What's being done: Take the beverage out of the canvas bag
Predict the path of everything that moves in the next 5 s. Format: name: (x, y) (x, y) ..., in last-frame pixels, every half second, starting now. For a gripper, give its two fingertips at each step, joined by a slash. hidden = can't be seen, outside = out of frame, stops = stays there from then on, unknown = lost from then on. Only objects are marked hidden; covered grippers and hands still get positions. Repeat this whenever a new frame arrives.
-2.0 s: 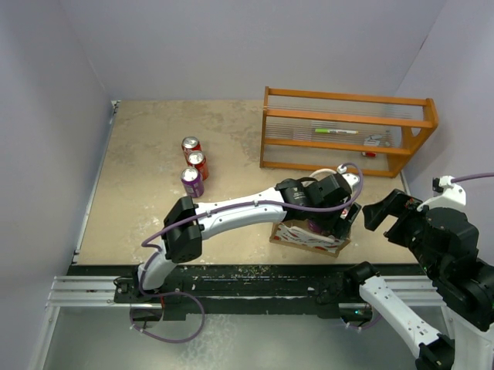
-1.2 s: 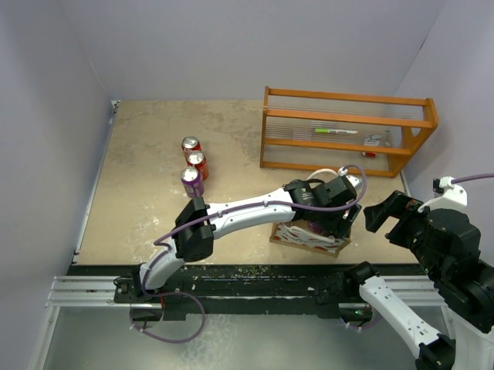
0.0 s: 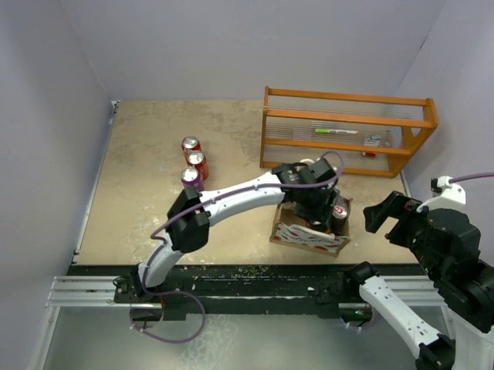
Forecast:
black and yellow can: (318, 222) (304, 206) (260, 188) (220, 190) hidden (190, 194) (191, 196) (191, 197) (191, 197) (191, 197) hidden
robot's left gripper: (312, 220)/(329, 225) (299, 196)/(316, 198) (237, 173)/(256, 173) (196, 212)/(215, 211) (180, 203)/(199, 201) (179, 189)/(197, 189) (183, 190)/(200, 189) (181, 190)/(198, 188) (176, 191)/(203, 186) (178, 197)/(205, 187) (197, 227)/(219, 215)
robot's right gripper: (367, 207)/(399, 216) (363, 207)/(394, 214) (354, 205)/(385, 210) (349, 200)/(380, 205) (351, 202)/(382, 208) (346, 189)/(377, 197) (346, 189)/(377, 196) (345, 189)/(377, 196) (345, 188)/(376, 195) (337, 192)/(366, 199) (336, 203)/(361, 212)

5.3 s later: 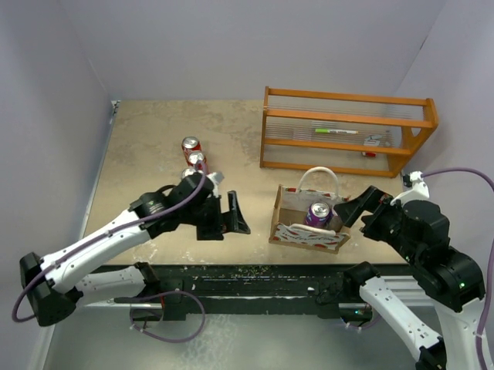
purple soda can: (317, 217) (317, 217) (317, 217) (317, 217) (317, 217) hidden hidden hidden hidden hidden (267, 172)
robot's left gripper: (224, 236)/(248, 230) (273, 200)/(298, 206) (301, 202)/(324, 219) (305, 198)/(323, 212) (312, 202)/(328, 214) (305, 210)/(325, 226) (298, 211)/(319, 227) (304, 213)/(318, 225) (299, 209)/(313, 222) (304, 176)/(320, 193) (238, 177)/(257, 191)
robot's right gripper: (336, 204)/(361, 215) (335, 200)/(362, 209) (340, 183)/(371, 186) (353, 180)/(387, 179) (360, 175)/(397, 174) (360, 175)/(396, 174) (360, 177)/(396, 176) (361, 180)/(397, 180) (366, 175)/(402, 178) (367, 170)/(402, 175) (363, 168)/(396, 177)

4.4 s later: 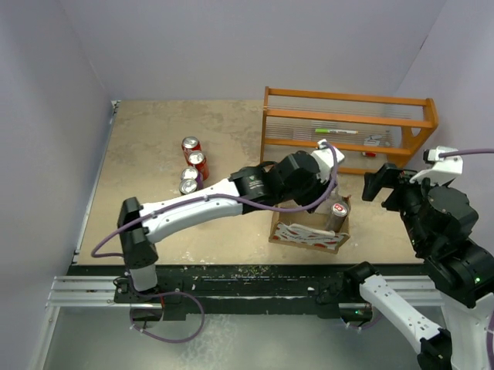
purple soda can: hidden (267, 172) hidden hidden hidden hidden hidden (195, 214) stops
robot's left gripper: (308, 182)/(323, 198) (252, 168)/(271, 184) (192, 230)/(212, 235) (181, 230)/(200, 229) (186, 224)/(205, 223) (186, 219)/(204, 217) (178, 223)/(205, 220) (199, 205)/(224, 207) (260, 191)/(279, 201) (308, 197)/(322, 209) (315, 210)/(325, 219)
robot's right gripper: (367, 170)/(404, 175) (363, 169)/(397, 177) (355, 170)/(386, 180) (355, 172)/(386, 183) (354, 175)/(385, 185) (352, 174)/(382, 184) (350, 173)/(381, 183) (346, 178)/(375, 188) (347, 179)/(376, 189) (355, 177)/(385, 188) (363, 179)/(394, 192)

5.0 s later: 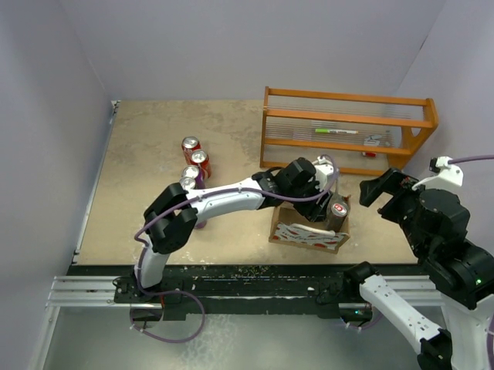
slim silver can: (337, 218) (337, 218) hidden hidden hidden hidden hidden (234, 202) (216, 247) hidden hidden
robot's left gripper: (316, 211)/(326, 220) (324, 215)/(333, 230) (333, 208)/(343, 227) (333, 207)/(340, 220) (325, 205)/(333, 219) (319, 187)/(328, 202) (284, 159)/(297, 175) (226, 192)/(241, 204) (207, 237)/(222, 242) (188, 236)/(204, 235) (185, 231)/(201, 229)
robot's right gripper: (363, 180)/(394, 192) (368, 181)/(399, 193) (369, 183)/(402, 195) (370, 184)/(403, 195) (369, 183)/(402, 195) (369, 185)/(400, 197) (363, 185)/(393, 197) (354, 190)/(379, 204) (350, 185)/(375, 200) stops

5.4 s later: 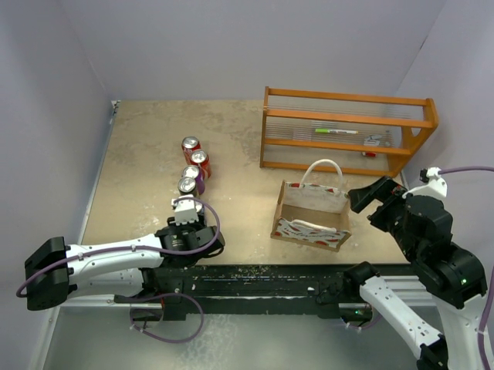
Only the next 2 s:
robot's left gripper: (184, 230)/(201, 226) (187, 237)/(214, 233) (197, 190)/(228, 196) (185, 103)/(219, 108) (115, 57)/(161, 58)
robot's right gripper: (352, 189)/(377, 204) (351, 193)/(376, 207) (336, 188)/(364, 198) (322, 139)/(353, 143) (376, 102)/(416, 108)

